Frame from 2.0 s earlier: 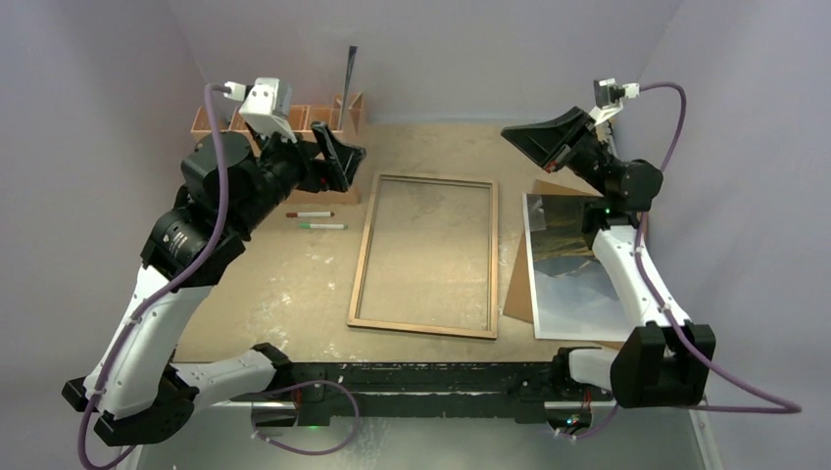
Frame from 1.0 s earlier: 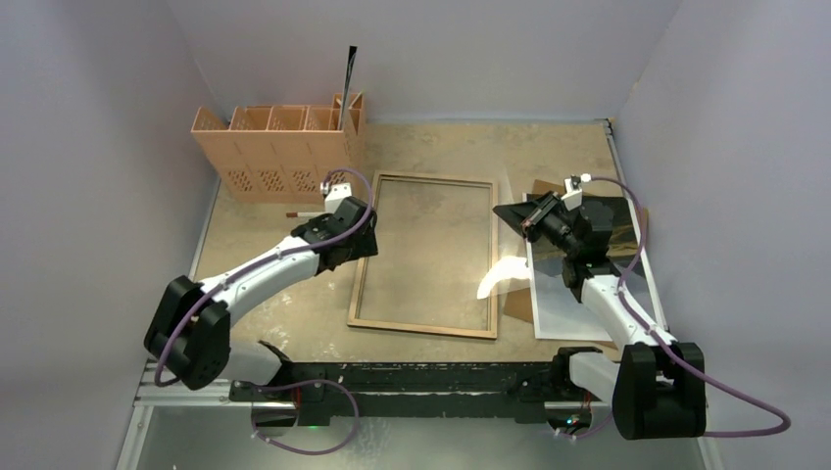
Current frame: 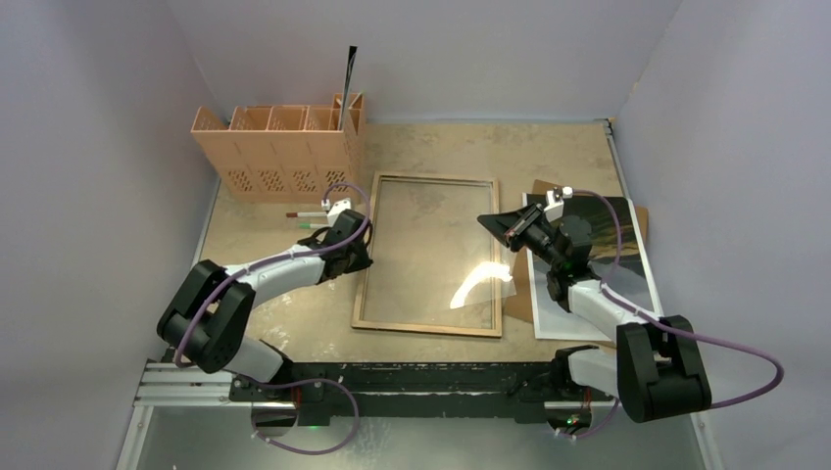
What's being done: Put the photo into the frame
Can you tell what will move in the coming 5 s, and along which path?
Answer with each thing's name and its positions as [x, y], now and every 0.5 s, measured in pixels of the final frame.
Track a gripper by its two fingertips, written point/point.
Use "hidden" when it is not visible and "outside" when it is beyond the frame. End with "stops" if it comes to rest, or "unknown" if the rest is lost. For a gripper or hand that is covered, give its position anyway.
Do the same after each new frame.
robot's right gripper: [480, 216]/[480, 216] [483, 214]/[483, 214] [480, 217]/[480, 217] [475, 220]/[475, 220] [474, 218]/[474, 218] [471, 220]/[471, 220] [469, 220]/[469, 220] [462, 227]/[462, 227] [461, 231]/[462, 233] [461, 239]/[461, 239] [462, 238]/[462, 238]

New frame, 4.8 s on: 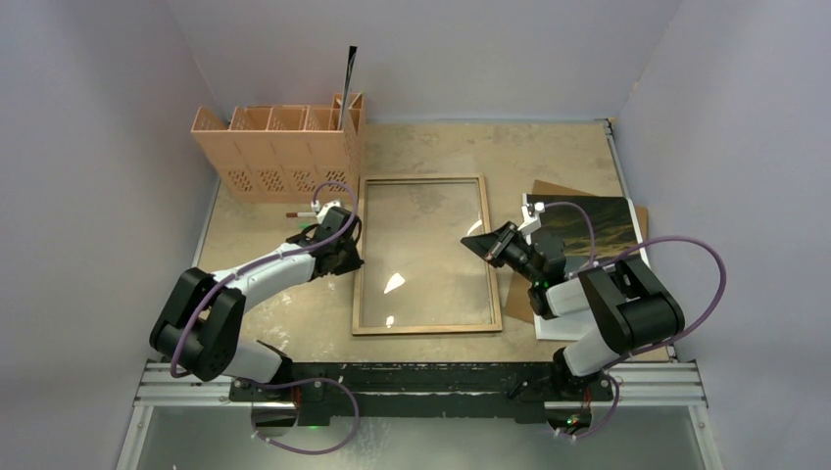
robot's left gripper: [353, 265]/[357, 264] [354, 265]/[357, 264] [354, 265]/[357, 264] [354, 265]/[358, 264] [354, 265]/[358, 264] [353, 265]/[357, 263] [352, 265]/[358, 263] [348, 266]/[360, 263] [353, 266]/[362, 263] [358, 261]/[367, 258] [331, 254]/[354, 248]
robot's right gripper: [462, 238]/[462, 238] [462, 238]/[462, 238] [464, 238]/[464, 238] [463, 240]/[463, 240] [460, 234]/[467, 240] [458, 233]/[472, 243] [461, 232]/[481, 243] [471, 229]/[497, 238] [476, 243]/[498, 248] [474, 248]/[493, 252] [512, 212]/[542, 223]

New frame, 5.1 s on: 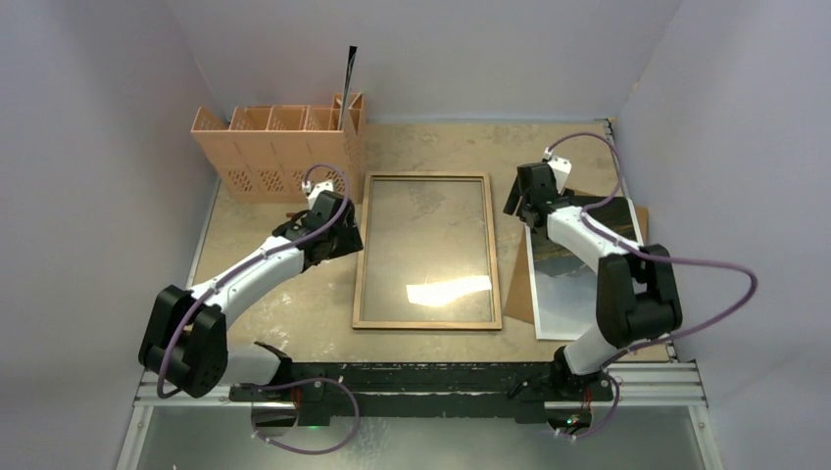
robot's left gripper: [332, 250]/[356, 243] [349, 257]/[372, 251] [351, 262]/[374, 257] [351, 264]/[373, 258] [351, 266]/[372, 261] [354, 262]/[375, 257] [388, 253]/[409, 252] [400, 256]/[421, 256] [400, 259]/[421, 259] stops
robot's right gripper: [517, 208]/[548, 218] [522, 209]/[544, 213] [520, 207]/[536, 207] [526, 203]/[538, 202] [528, 200]/[532, 199] [527, 196]/[527, 196] [517, 163]/[517, 163] [504, 195]/[521, 194] [513, 195]/[527, 193] [519, 193]/[530, 192] [527, 196]/[533, 195]

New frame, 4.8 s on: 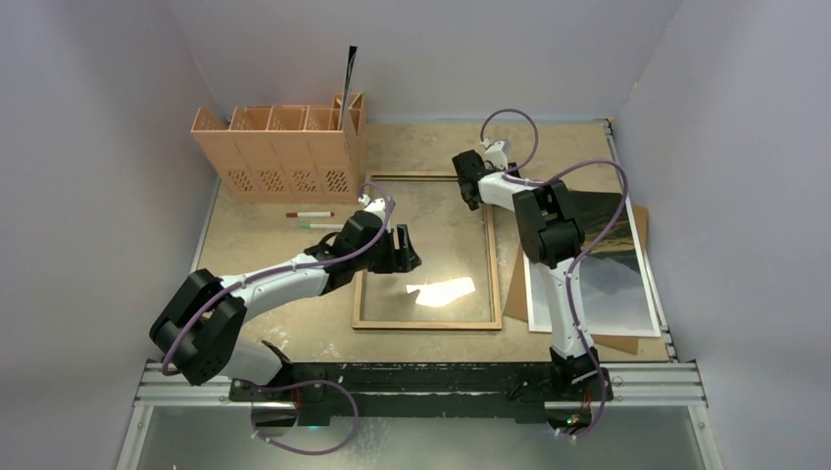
landscape photo with white back: [582, 264] [568, 252] [555, 241] [539, 226] [539, 226] [539, 227] [539, 226] [538, 225] [530, 216] [501, 173] [470, 130]
robot's left gripper: [398, 261]/[420, 261] [397, 264]/[419, 263] [398, 259]/[422, 258] [420, 236]/[446, 240] [466, 210]/[493, 219] [487, 200]/[513, 204] [499, 212]/[517, 215] [513, 212]/[515, 213] [506, 207]/[508, 208] [486, 143]/[488, 145] [464, 118]/[466, 120]
robot's right gripper: [524, 195]/[531, 194] [533, 197]/[533, 197] [523, 180]/[523, 180] [520, 130]/[520, 130] [515, 136]/[515, 136] [520, 136]/[520, 136] [520, 136]/[520, 136] [520, 137]/[520, 137] [524, 121]/[546, 133] [541, 89]/[570, 101] [558, 87]/[594, 95]

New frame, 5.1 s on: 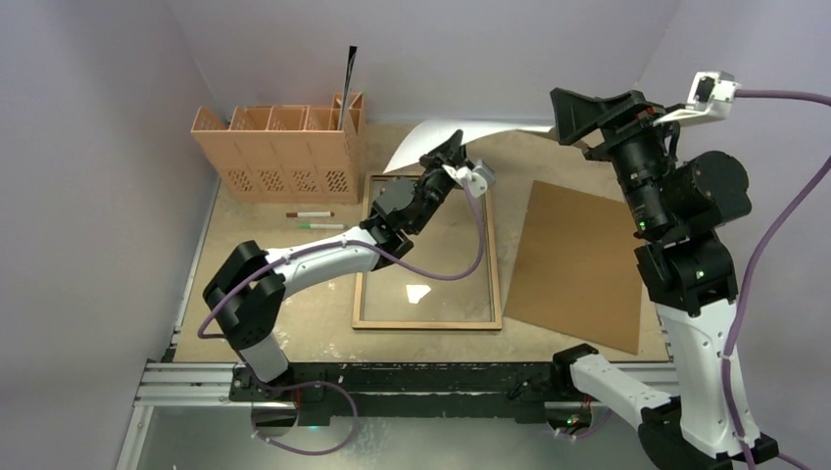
landscape photo with white back: [465, 135] [468, 213] [468, 249] [460, 255] [454, 262] [455, 261] [458, 259] [453, 256] [443, 255] [444, 271] [442, 299]
robot's left gripper: [463, 130]/[465, 132] [456, 221]/[456, 223] [453, 250]/[453, 253] [442, 268]/[442, 275] [433, 275]/[434, 287] [428, 285]/[427, 295] [436, 275]/[435, 278] [436, 269]/[435, 271] [430, 256]/[429, 257] [430, 281]/[427, 283] [417, 305]/[406, 339]
robot's right gripper: [555, 86]/[591, 94] [478, 170]/[509, 176] [475, 217]/[504, 224] [487, 225]/[516, 235] [487, 232]/[516, 242] [483, 219]/[512, 226] [479, 216]/[506, 223] [483, 200]/[512, 207] [477, 189]/[504, 194] [466, 193]/[490, 195] [466, 214]/[492, 219]

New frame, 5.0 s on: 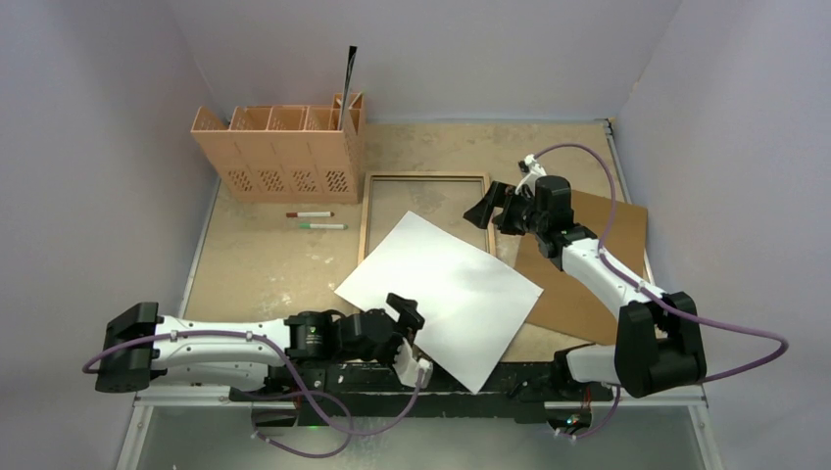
landscape photo with white back: [441, 299] [443, 300] [443, 300] [443, 300] [444, 300] [441, 296] [434, 284] [431, 264] [429, 248] [426, 233] [421, 218]
robot's left gripper: [418, 304]/[406, 338] [383, 285]/[407, 320] [325, 252]/[362, 247] [326, 293]/[357, 277] [347, 298]/[361, 281] [346, 289]/[348, 286] [349, 247]/[350, 247] [376, 202]/[377, 202] [384, 195]/[385, 196] [383, 181]/[384, 183] [385, 186]/[386, 187]
robot's right gripper: [466, 214]/[492, 218] [468, 213]/[493, 219] [467, 215]/[490, 223] [467, 216]/[490, 224] [467, 218]/[490, 227] [466, 218]/[490, 227] [465, 215]/[489, 223] [453, 196]/[474, 195] [456, 199]/[475, 191] [465, 197]/[486, 187] [457, 208]/[474, 192]

